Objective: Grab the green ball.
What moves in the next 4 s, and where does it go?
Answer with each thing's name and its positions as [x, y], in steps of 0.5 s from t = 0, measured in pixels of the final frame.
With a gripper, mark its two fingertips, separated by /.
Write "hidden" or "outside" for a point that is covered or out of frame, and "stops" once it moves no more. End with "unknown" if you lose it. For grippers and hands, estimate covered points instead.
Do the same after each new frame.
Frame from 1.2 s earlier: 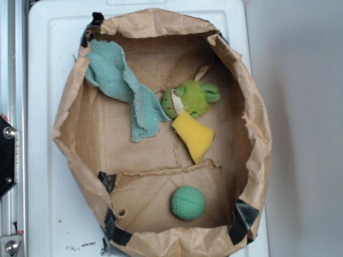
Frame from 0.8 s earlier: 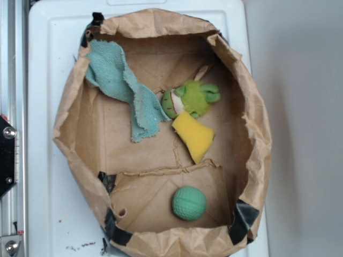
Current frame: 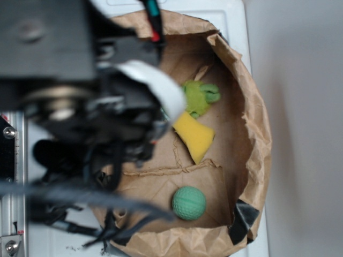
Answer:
green dimpled ball: [189, 203] [189, 203] [189, 203] [189, 205] [186, 215] [188, 223] [188, 224] [185, 196] [167, 148]
robot's right gripper: [131, 90]/[111, 159] [195, 90]/[155, 137] [221, 135]/[177, 170] [241, 180]/[196, 205] [229, 212]/[182, 232] [217, 220]/[179, 235] [207, 222]/[188, 229] [216, 173]/[204, 183] [191, 106]/[182, 123]

